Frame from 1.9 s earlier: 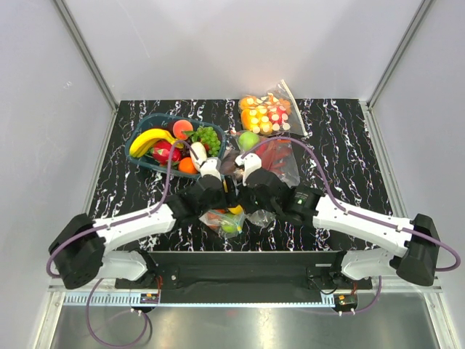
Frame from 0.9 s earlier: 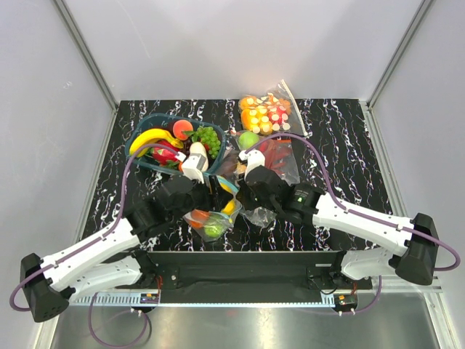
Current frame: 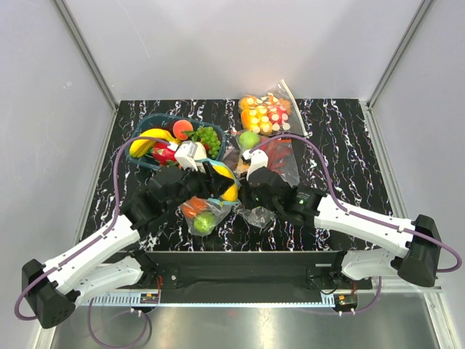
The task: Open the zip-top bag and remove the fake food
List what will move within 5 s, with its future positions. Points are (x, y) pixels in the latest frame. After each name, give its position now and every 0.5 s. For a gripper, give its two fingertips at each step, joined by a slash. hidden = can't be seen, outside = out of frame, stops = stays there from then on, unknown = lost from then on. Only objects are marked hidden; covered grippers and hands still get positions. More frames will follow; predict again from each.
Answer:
clear zip-top bag with blue seal: (209, 199) (209, 199) (214, 200) (220, 203) (224, 204) (225, 204) (225, 204) (225, 204) (224, 204) (221, 205) (219, 206)
yellow mango: (226, 183) (225, 185) (216, 182) (195, 152) (185, 151) (180, 158) stops
green bell pepper: (201, 193) (203, 193) (204, 195) (208, 196) stops
small orange pumpkin: (194, 207) (198, 208) (199, 212) (206, 217) stops
round light green fruit: (204, 222) (209, 222) (209, 227) (219, 230) stops
robot's left gripper: (219, 178)/(232, 179) (221, 180)/(230, 179) (224, 189)/(230, 193) (190, 144)/(202, 147) (171, 148)/(186, 141) (172, 159)/(186, 151) (173, 161)/(187, 152) (168, 163)/(187, 152) (159, 161)/(179, 149) (186, 163)/(206, 164) (219, 188)/(236, 194)
robot's right gripper: (237, 195)/(237, 195) (236, 194)/(236, 194) (245, 195)/(245, 195) (252, 190)/(252, 190) (255, 192)/(255, 192) (255, 192)/(255, 192) (254, 194)/(254, 194) (252, 195)/(252, 195) (251, 196)/(251, 196) (243, 195)/(243, 195) (241, 195)/(241, 195)

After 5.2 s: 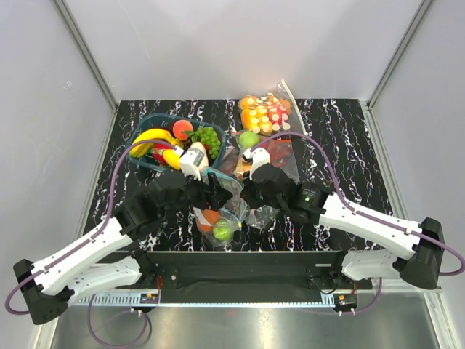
clear zip-top bag with blue seal: (219, 206) (217, 209) (215, 212) (214, 212) (211, 213) (211, 212) (212, 211) (213, 210) (211, 210) (220, 207) (227, 206)
green bell pepper: (208, 198) (208, 201) (209, 202) (209, 201) (209, 200) (209, 199) (211, 200) (214, 198) (214, 188) (205, 152) (187, 137)
small orange pumpkin: (209, 220) (206, 221) (205, 221) (204, 219) (198, 216) (197, 215) (198, 218) (200, 221) (200, 219) (206, 218) (217, 213)
round light green fruit: (222, 230) (222, 230) (221, 230) (218, 230) (211, 229) (208, 228) (211, 230) (216, 231) (212, 238) (213, 238) (221, 235)
robot's left gripper: (214, 189)/(232, 194) (200, 197)/(221, 202) (200, 196)/(223, 202) (196, 195)/(220, 201) (192, 190)/(217, 196) (195, 189)/(217, 194) (196, 192)/(213, 197) (202, 196)/(219, 203) (199, 179)/(217, 186) (185, 144)/(205, 147) (170, 134)/(190, 133)
robot's right gripper: (241, 194)/(241, 194) (239, 195)/(239, 195) (232, 197)/(232, 197) (232, 197)/(232, 197) (229, 197)/(229, 197) (230, 196)/(230, 196) (234, 195)/(234, 195) (237, 187)/(237, 187) (239, 188)/(239, 188) (254, 195)/(254, 195) (261, 194)/(261, 194)

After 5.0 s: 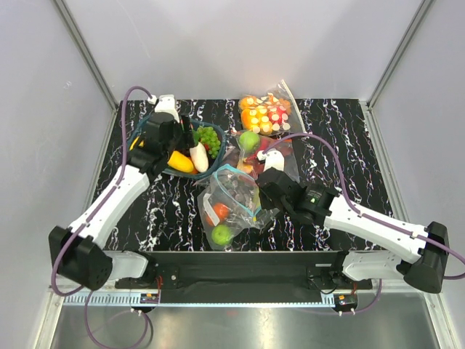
clear zip-top bag with blue seal: (227, 206) (227, 206) (227, 206) (227, 206) (223, 208) (222, 210) (222, 210) (221, 212) (218, 215) (217, 216) (214, 214)
small orange pumpkin: (217, 213) (216, 212) (216, 212) (216, 212) (215, 212) (214, 213) (213, 213) (212, 214) (211, 214) (209, 214) (206, 213)
robot's left gripper: (171, 135)/(190, 133) (172, 136)/(190, 134) (170, 139)/(193, 137) (164, 135)/(189, 134) (187, 142)/(214, 149) (223, 181)/(246, 195) (219, 185)/(242, 197) (220, 195)/(235, 204) (205, 207)/(221, 217) (203, 210)/(224, 220) (196, 203)/(219, 210)
robot's right gripper: (261, 194)/(261, 194) (260, 195)/(260, 195) (260, 196)/(260, 196) (259, 196)/(259, 196) (249, 195)/(249, 195) (246, 193)/(246, 193) (246, 192)/(246, 192) (246, 193)/(246, 193) (242, 193)/(242, 193) (242, 191)/(242, 191) (237, 189)/(237, 189)

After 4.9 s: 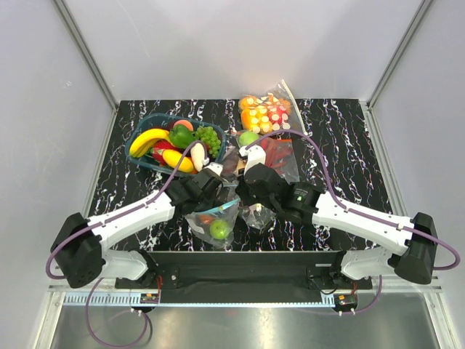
clear zip-top bag with blue seal: (214, 214) (214, 214) (214, 214) (215, 211) (216, 208) (216, 205) stops
small orange pumpkin: (206, 213) (207, 212) (208, 212) (216, 200) (212, 171) (165, 141) (158, 145) (153, 149) (151, 151) stops
robot's left gripper: (196, 203)/(219, 210) (200, 206)/(220, 212) (203, 206)/(218, 211) (210, 192)/(225, 198) (208, 172)/(223, 178) (153, 142)/(170, 140) (144, 146)/(159, 141) (145, 151)/(159, 146) (143, 155)/(157, 150) (138, 156)/(159, 149) (135, 155)/(159, 146)

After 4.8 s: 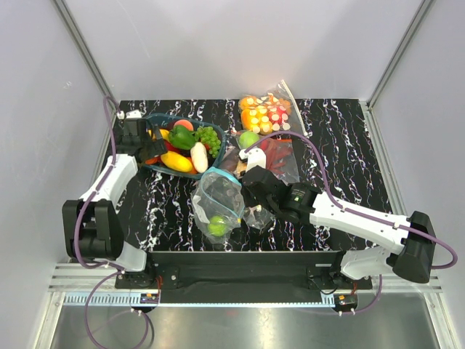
clear zip-top bag with blue seal: (218, 204) (218, 204) (218, 205) (218, 206) (220, 209) (221, 213) (222, 215) (223, 216) (224, 216) (223, 215) (222, 210)
round light green fruit: (217, 226) (217, 226) (217, 226) (218, 226) (221, 226) (225, 228) (225, 232) (225, 231) (224, 228) (223, 223) (221, 214)
robot's left gripper: (137, 156)/(160, 148) (129, 156)/(154, 147) (163, 156)/(190, 158) (215, 173)/(236, 183) (218, 191)/(233, 200) (216, 213)/(230, 223) (218, 222)/(234, 230) (218, 223)/(235, 231) (221, 226)/(233, 231) (218, 218)/(230, 224) (216, 209)/(229, 215)

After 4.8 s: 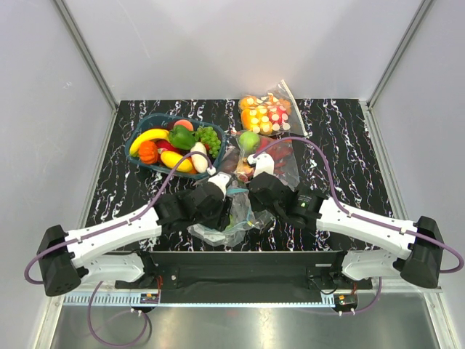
clear zip-top bag with blue seal: (222, 214) (222, 206) (222, 199) (219, 204) (219, 206) (220, 206) (220, 207) (218, 206) (219, 206) (223, 206) (227, 205)
round light green fruit: (222, 220) (219, 207) (215, 196) (217, 205) (217, 209) (217, 210) (215, 211) (212, 210) (215, 209) (219, 199) (209, 178)
robot's left gripper: (216, 216)/(228, 221) (212, 199)/(225, 203) (209, 192)/(222, 195) (210, 201)/(222, 204) (213, 205)/(225, 207) (213, 207)/(225, 209) (209, 208)/(222, 210) (205, 207)/(217, 209) (204, 205)/(217, 207) (215, 197)/(226, 200) (216, 172)/(228, 176)
robot's right gripper: (249, 195)/(249, 195) (251, 196)/(251, 196) (252, 204)/(252, 204) (236, 210)/(253, 203) (226, 217)/(242, 212) (232, 218)/(232, 218) (232, 219)/(232, 219) (230, 218)/(230, 218) (233, 219)/(233, 219) (239, 221)/(239, 221) (244, 219)/(244, 219)

